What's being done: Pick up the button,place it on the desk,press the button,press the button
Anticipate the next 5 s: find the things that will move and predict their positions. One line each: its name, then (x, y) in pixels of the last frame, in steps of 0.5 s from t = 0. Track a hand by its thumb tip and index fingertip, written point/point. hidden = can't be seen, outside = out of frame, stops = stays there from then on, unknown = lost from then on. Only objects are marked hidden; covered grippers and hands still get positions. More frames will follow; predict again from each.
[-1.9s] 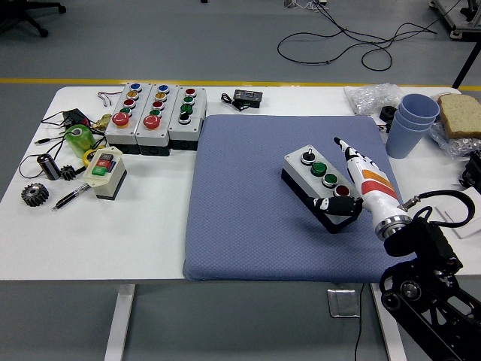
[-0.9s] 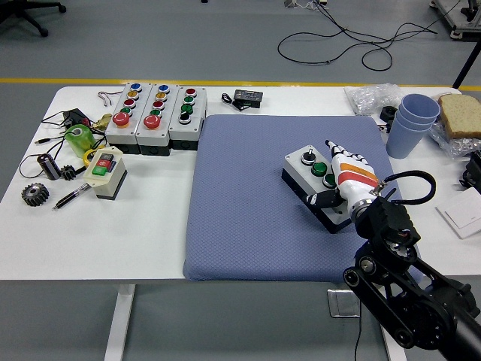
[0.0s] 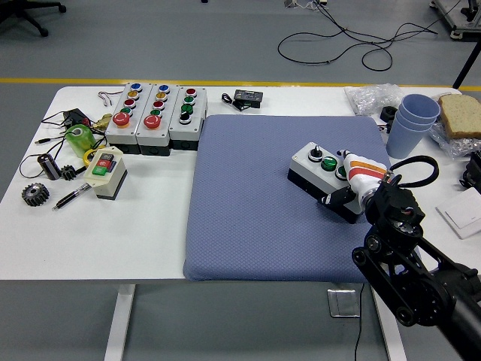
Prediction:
grey four-button control box: (331, 182) (330, 182) (315, 176) (302, 188) (302, 210) (308, 210) (315, 215) (319, 218) stops
five-fingered robot hand: (320, 201)/(338, 153) (321, 203)/(337, 155) (312, 201)/(315, 149) (305, 214)/(293, 160) (307, 232)/(288, 181) (313, 233)/(296, 182) (318, 240)/(302, 188) (322, 243)/(306, 191) (323, 242)/(304, 187) (321, 235)/(300, 176) (341, 217)/(331, 160)

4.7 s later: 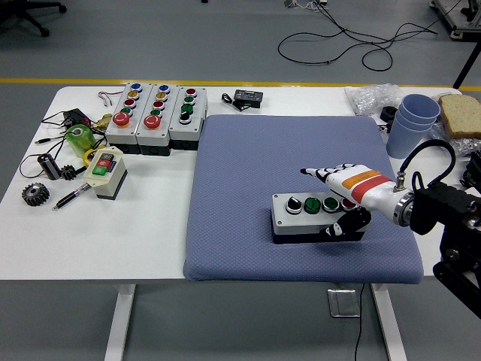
five-fingered robot hand: (321, 232)/(301, 171) (355, 207)/(351, 153) (348, 214)/(353, 179) (344, 224)/(348, 192) (345, 233)/(351, 201) (345, 233)/(351, 201) (332, 223)/(337, 194) (328, 232)/(334, 201) (326, 221)/(333, 192) (345, 164)/(355, 135) (395, 142)/(396, 123)

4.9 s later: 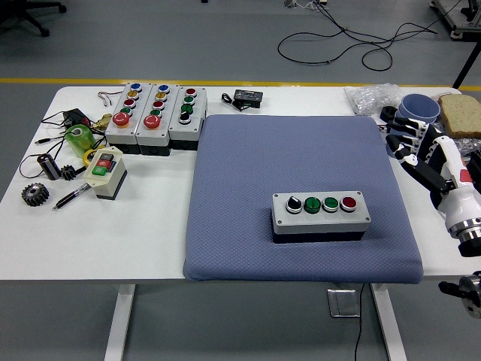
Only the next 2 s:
five-fingered robot hand: (388, 138)/(395, 120) (423, 162)/(404, 138) stops

